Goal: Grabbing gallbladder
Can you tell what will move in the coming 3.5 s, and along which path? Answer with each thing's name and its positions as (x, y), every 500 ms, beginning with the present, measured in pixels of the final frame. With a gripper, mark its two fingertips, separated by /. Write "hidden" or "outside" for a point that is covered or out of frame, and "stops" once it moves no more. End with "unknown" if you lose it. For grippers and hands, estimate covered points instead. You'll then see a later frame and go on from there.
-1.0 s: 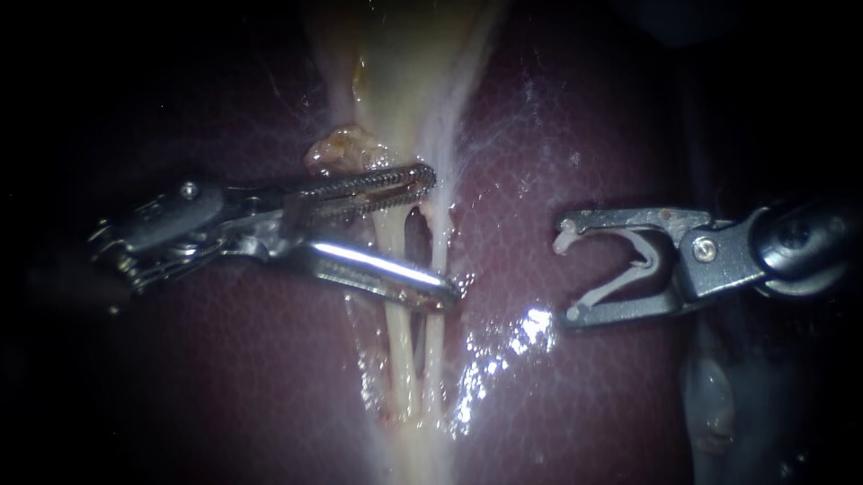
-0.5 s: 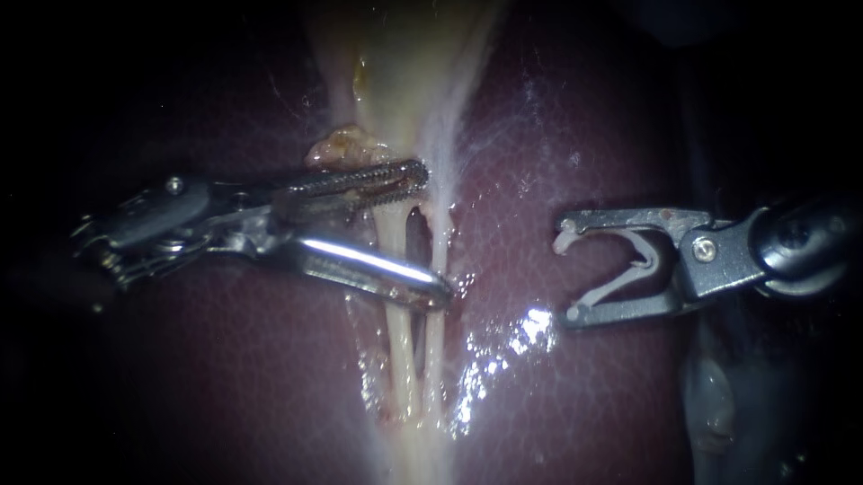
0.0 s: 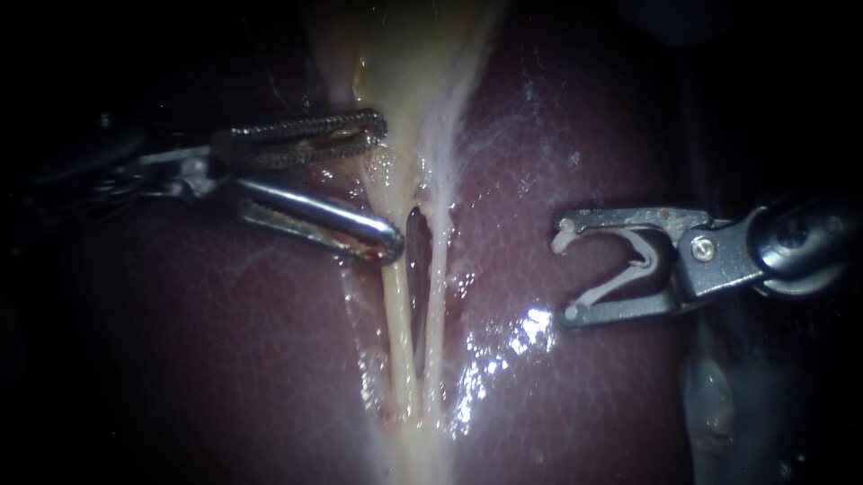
yellow-green gallbladder: (403, 78) (403, 78) (403, 78) (406, 78) (405, 78) (402, 77) (389, 71) (381, 67)
left gripper: (386, 123)/(401, 248) (357, 81)/(369, 193) (360, 97)/(375, 202) (371, 119)/(384, 199) (378, 154)/(378, 168) (371, 151)/(371, 166) (325, 102)/(325, 118) (300, 81)/(300, 97)

